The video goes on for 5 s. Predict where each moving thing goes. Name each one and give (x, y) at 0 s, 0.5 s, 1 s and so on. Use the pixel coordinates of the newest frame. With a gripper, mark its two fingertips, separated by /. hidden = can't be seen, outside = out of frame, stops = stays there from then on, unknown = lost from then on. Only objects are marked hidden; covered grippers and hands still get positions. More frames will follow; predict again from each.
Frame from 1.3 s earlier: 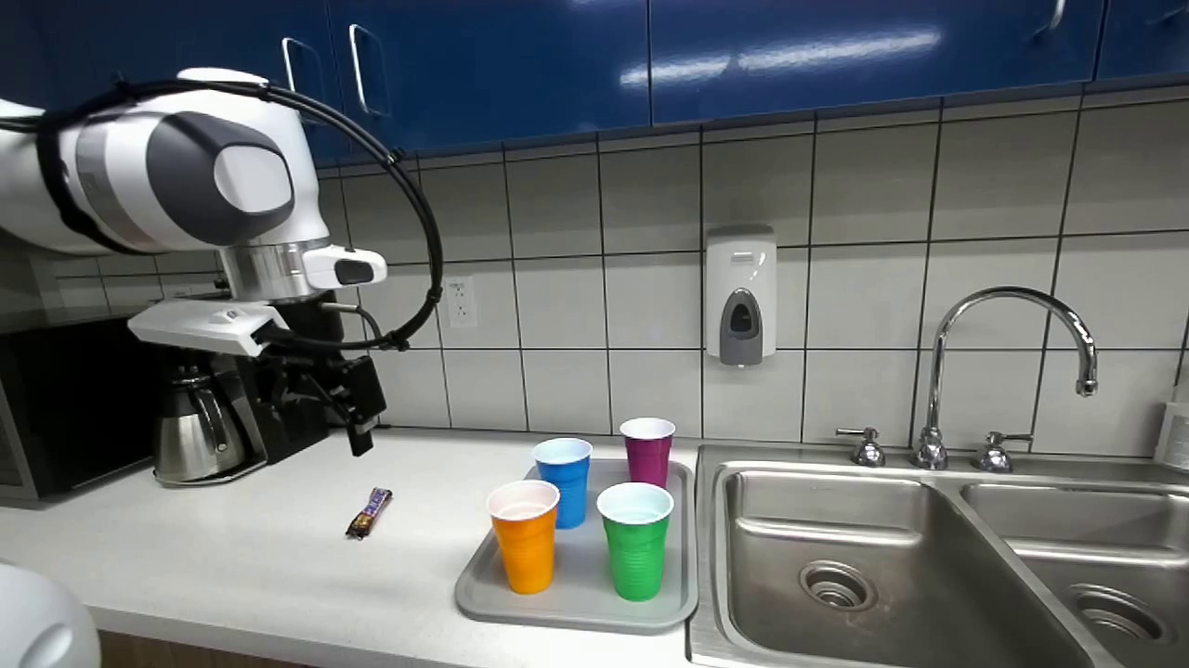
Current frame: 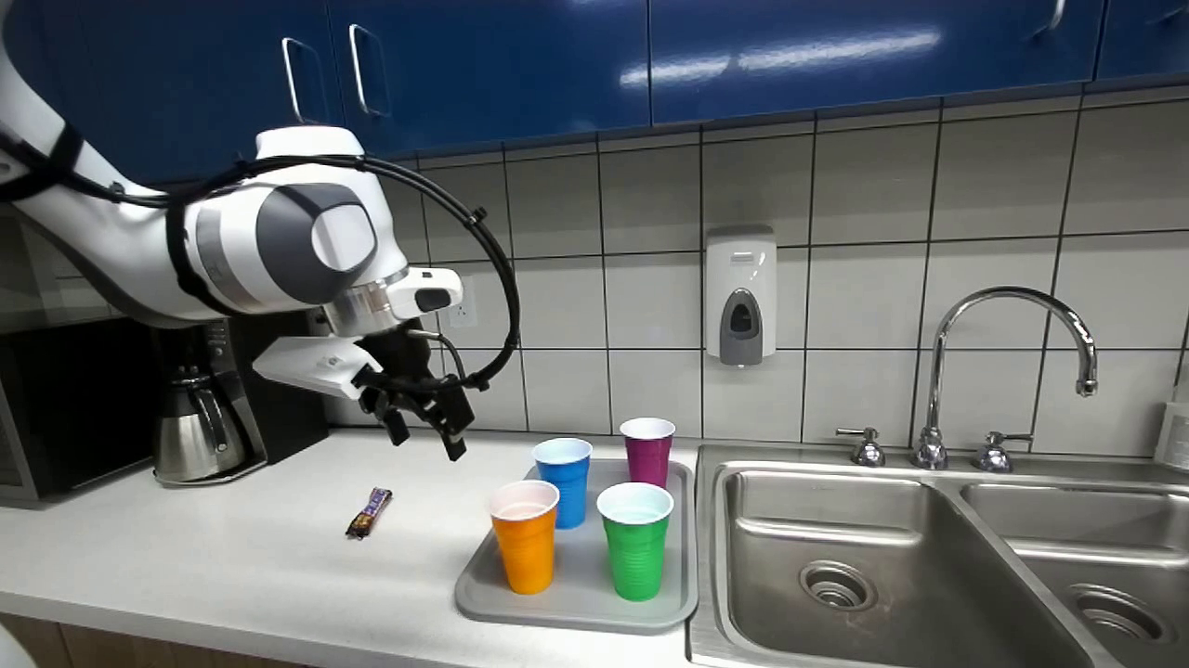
orange plastic cup: (526, 534) (526, 534) (526, 534) (526, 534) (526, 534) (524, 533) (520, 520) (517, 506) (500, 491) (464, 476) (430, 485)
gripper: (458, 453)/(402, 442) (489, 460)/(435, 449) (510, 475)/(458, 463) (519, 494)/(469, 481) (521, 503)/(471, 491) (511, 507)/(481, 500) (500, 500)/(496, 499) (503, 490)/(501, 490) (485, 460)/(483, 460) (446, 451)/(443, 451) (409, 460)/(407, 460)

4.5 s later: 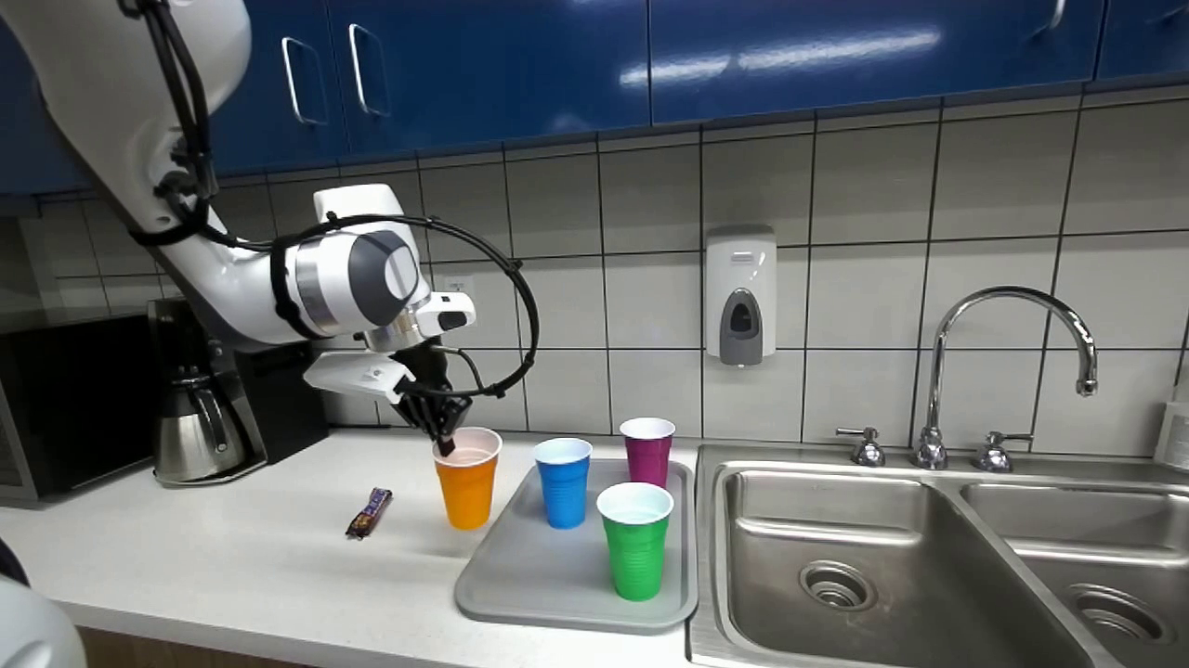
orange plastic cup: (466, 475) (432, 484) (413, 505) (401, 523) stops
gripper: (448, 451)/(446, 451) (411, 459)/(409, 458) (391, 482)/(389, 482) (384, 499)/(379, 499) (398, 498)/(361, 496) (407, 482)/(352, 479) (410, 463)/(357, 460) (413, 442)/(360, 437) (426, 427)/(375, 420) (453, 422)/(403, 414) (485, 425)/(436, 416)

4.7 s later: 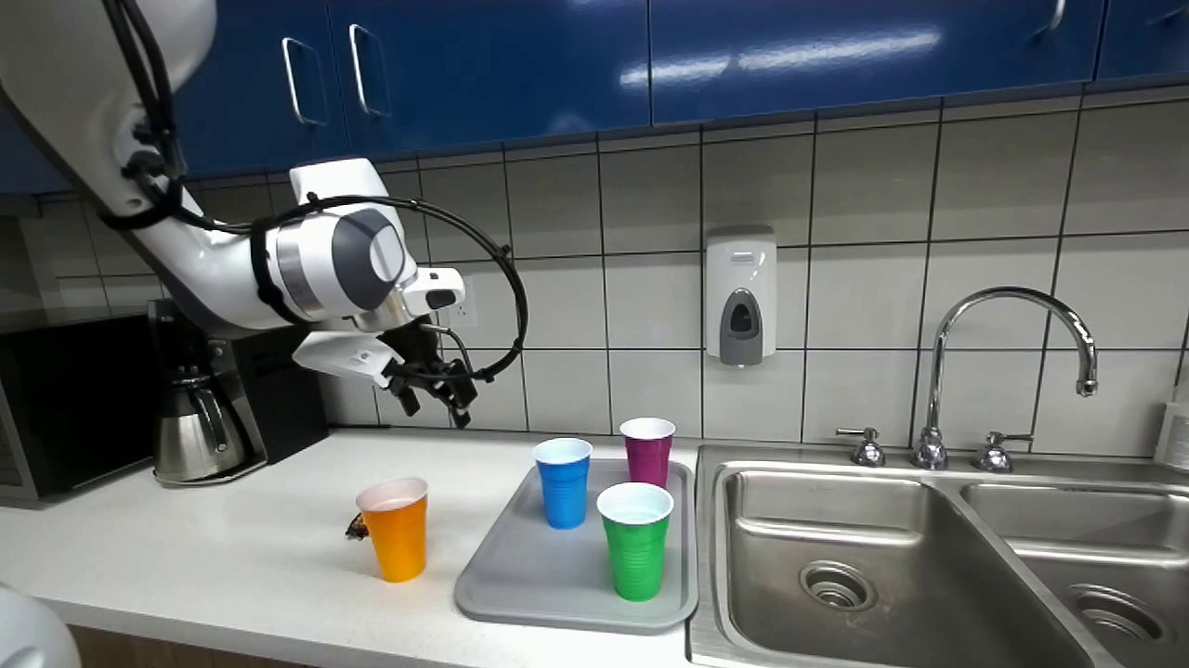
blue plastic cup: (563, 481) (563, 481) (563, 481) (563, 481) (563, 481) (563, 481) (563, 481) (564, 479) (565, 476) (558, 471) (552, 459)
gripper: (463, 422)/(414, 413) (496, 425)/(448, 416) (528, 423)/(480, 415) (548, 430)/(501, 423) (559, 441)/(514, 433) (565, 450)/(520, 442) (567, 454)/(523, 446) (557, 460)/(537, 456) (549, 456)/(547, 455) (545, 452)/(543, 451) (538, 438)/(536, 438)

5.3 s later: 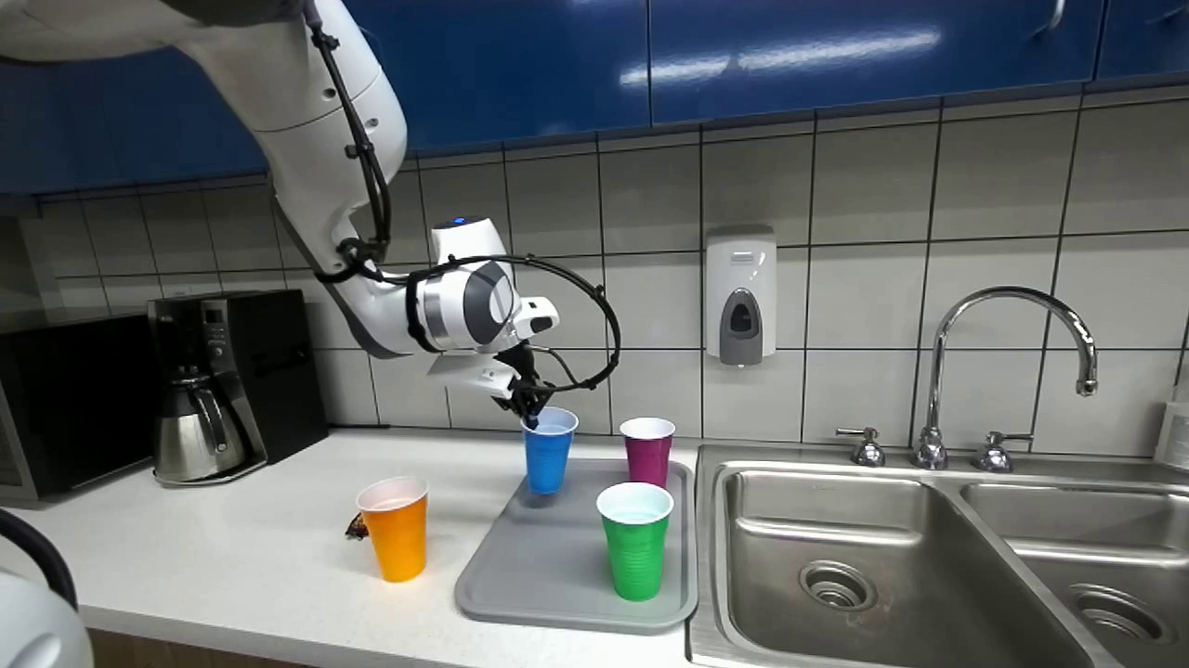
blue plastic cup: (548, 449) (534, 435) (514, 426) (491, 420) (475, 420) (460, 421) (443, 418) (424, 421) (399, 425) (384, 427) (368, 430)
gripper: (533, 428)/(531, 427) (520, 415)/(517, 415) (498, 407)/(496, 406) (476, 402)/(474, 402) (458, 402)/(456, 401) (442, 404)/(440, 404) (426, 401)/(423, 402) (404, 406)/(402, 406) (381, 412)/(379, 412) (359, 413)/(356, 414) (349, 413)/(347, 413)

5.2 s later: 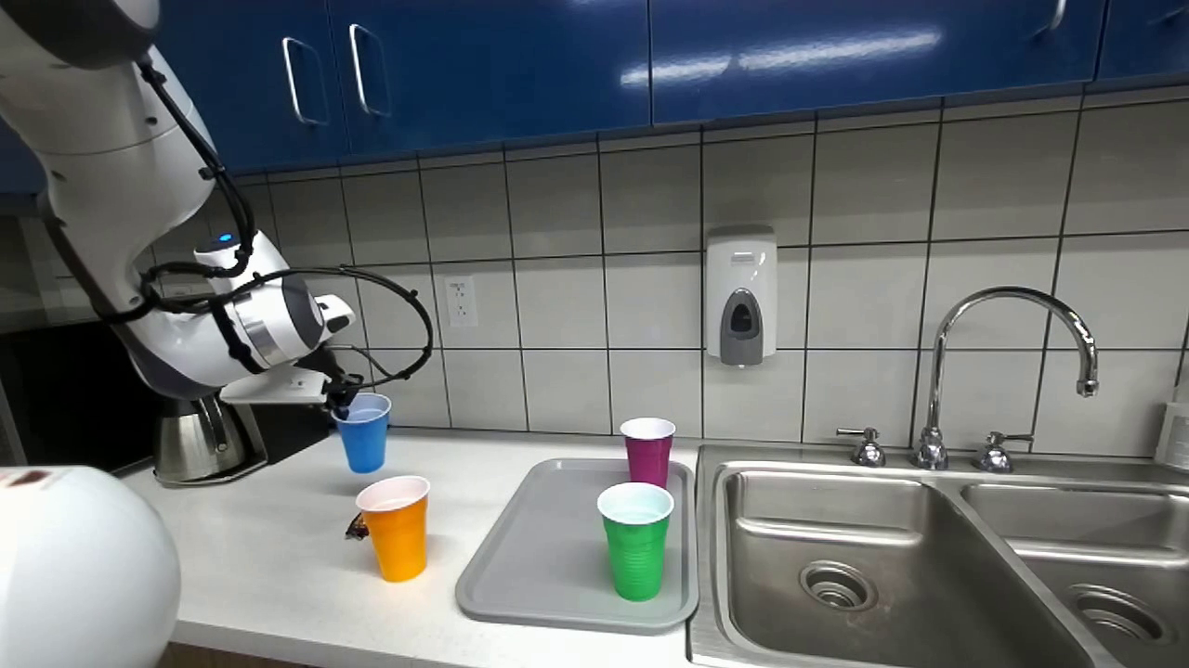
blue plastic cup: (362, 430) (343, 445) (327, 460) (324, 469) (321, 479) stops
gripper: (344, 415)/(342, 416) (323, 426)/(320, 426) (309, 439)/(307, 439) (306, 450)/(303, 450) (304, 457)/(301, 457) (317, 460)/(287, 460) (327, 455)/(273, 456) (330, 447)/(276, 447) (342, 427)/(289, 426) (358, 414)/(306, 411) (379, 413)/(329, 409)

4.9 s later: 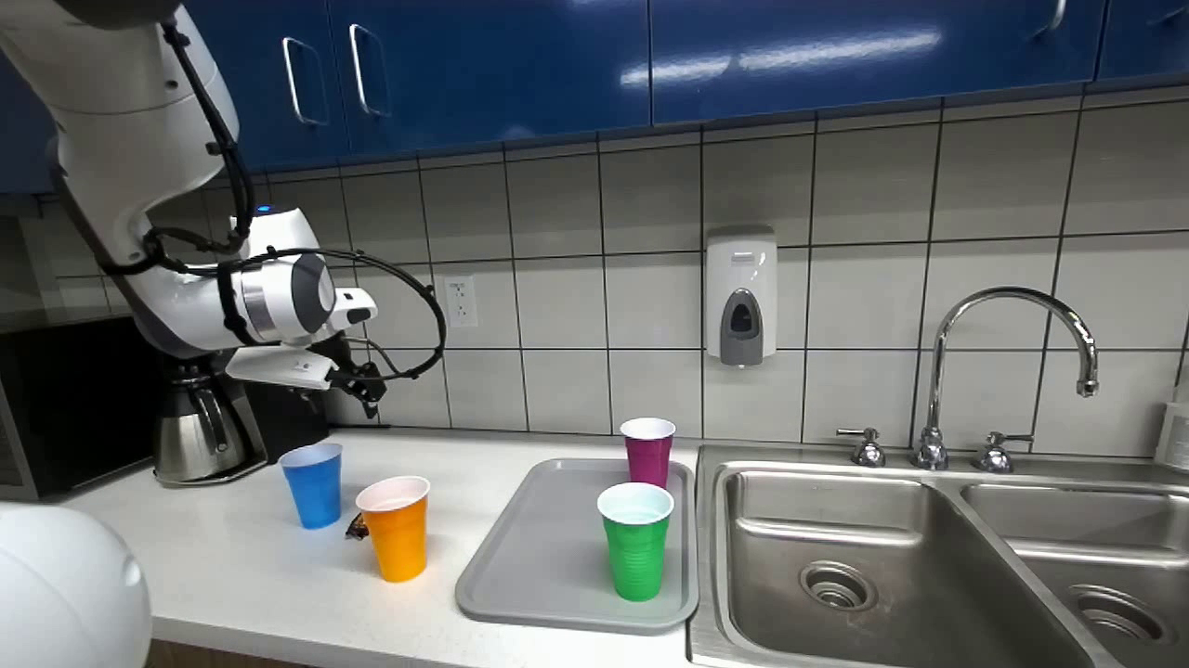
gripper: (372, 412)/(321, 409) (401, 412)/(352, 407) (431, 409)/(383, 403) (452, 402)/(405, 396) (477, 403)/(430, 397) (502, 404)/(455, 397) (525, 406)/(478, 399) (552, 411)/(505, 403) (573, 412)/(527, 403) (586, 411)/(540, 402) (602, 407)/(556, 398)

